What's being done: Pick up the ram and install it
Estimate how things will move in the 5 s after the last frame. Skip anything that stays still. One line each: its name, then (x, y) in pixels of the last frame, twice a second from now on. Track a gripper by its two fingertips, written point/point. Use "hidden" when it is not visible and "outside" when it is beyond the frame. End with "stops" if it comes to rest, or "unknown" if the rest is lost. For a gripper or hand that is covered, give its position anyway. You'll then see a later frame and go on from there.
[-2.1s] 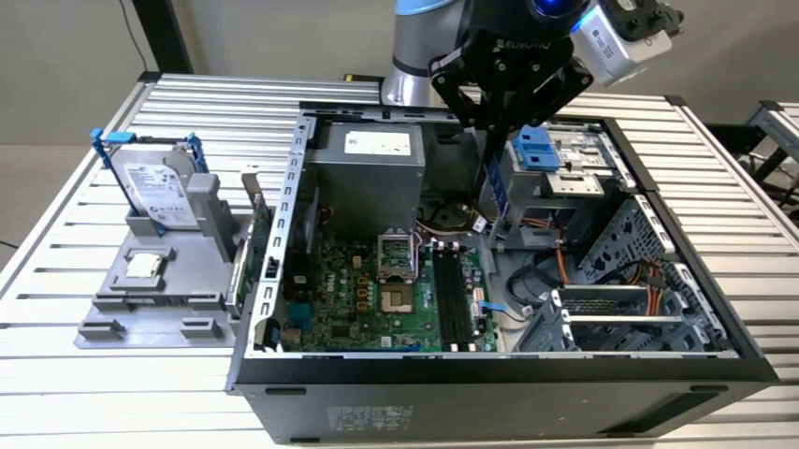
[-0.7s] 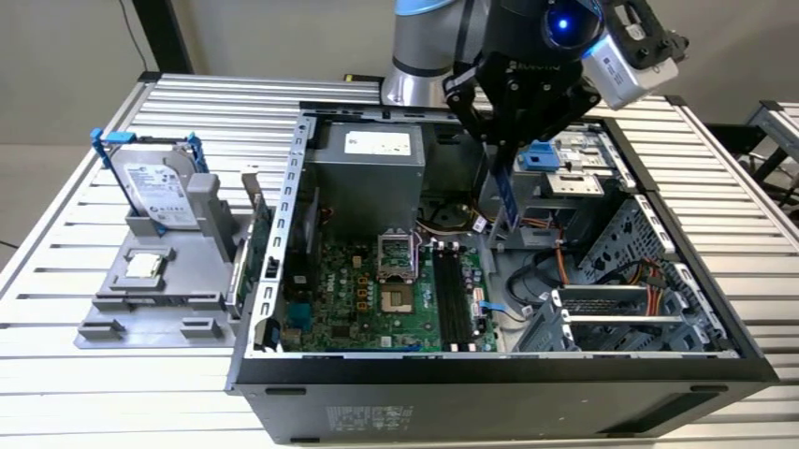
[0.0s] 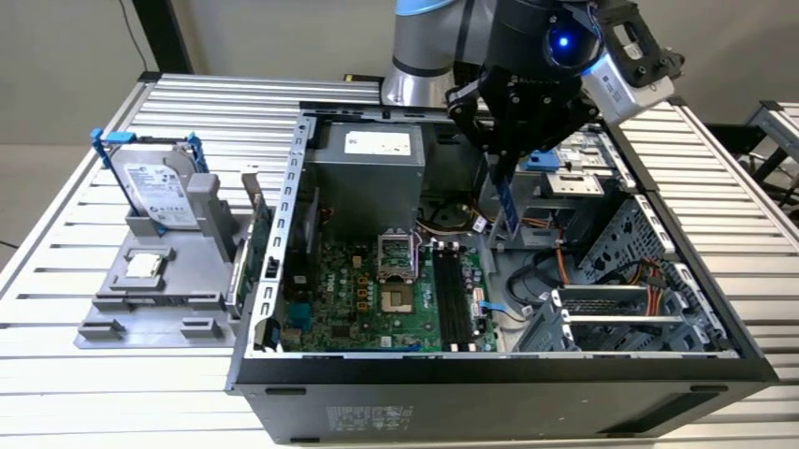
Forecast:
blue RAM stick: (507, 206) (506, 211) (505, 214) (504, 216) (504, 216) (503, 217) (502, 221) (499, 227) (497, 233) (495, 239) (492, 246)
gripper: (499, 178)/(499, 178) (498, 183)/(498, 183) (497, 187)/(497, 187) (497, 187)/(497, 187) (497, 187)/(497, 187) (497, 187)/(497, 187) (495, 193)/(495, 193) (493, 199)/(493, 199) (491, 206)/(491, 206) (489, 211)/(489, 211) (486, 217)/(486, 217)

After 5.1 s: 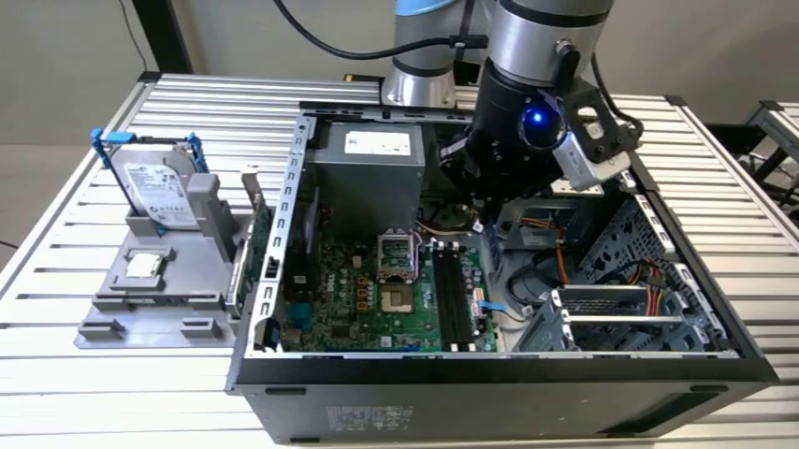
blue RAM stick: (492, 247) (490, 252) (487, 258) (486, 262) (484, 267) (483, 272) (480, 277) (478, 282) (477, 284) stops
gripper: (486, 218)/(486, 218) (484, 224)/(484, 224) (482, 230)/(482, 230) (480, 235)/(480, 235) (479, 240)/(479, 240) (478, 247)/(478, 247) (477, 256)/(477, 256) (476, 262)/(476, 262) (474, 266)/(474, 266) (472, 270)/(472, 270) (470, 272)/(470, 272)

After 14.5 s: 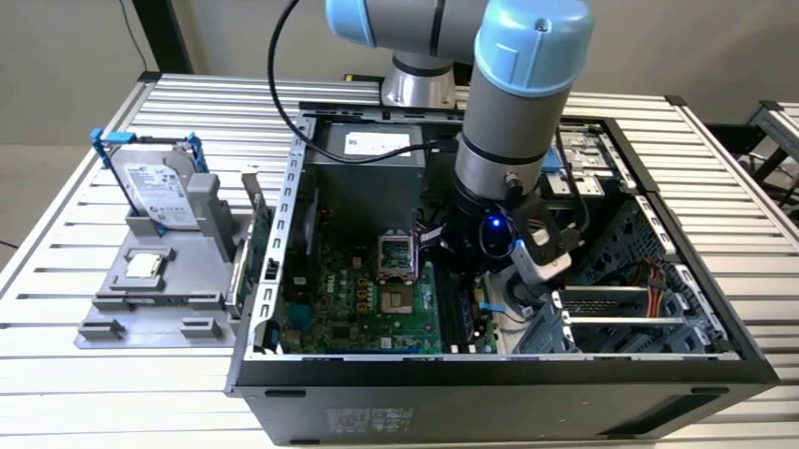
gripper: (463, 287)/(463, 287) (462, 287)/(462, 287) (497, 280)/(430, 281) (501, 273)/(432, 273) (506, 262)/(435, 263) (468, 269)/(468, 269) (468, 269)/(468, 269) (467, 269)/(467, 269) (466, 266)/(466, 266) (465, 261)/(465, 261) (465, 259)/(465, 259)

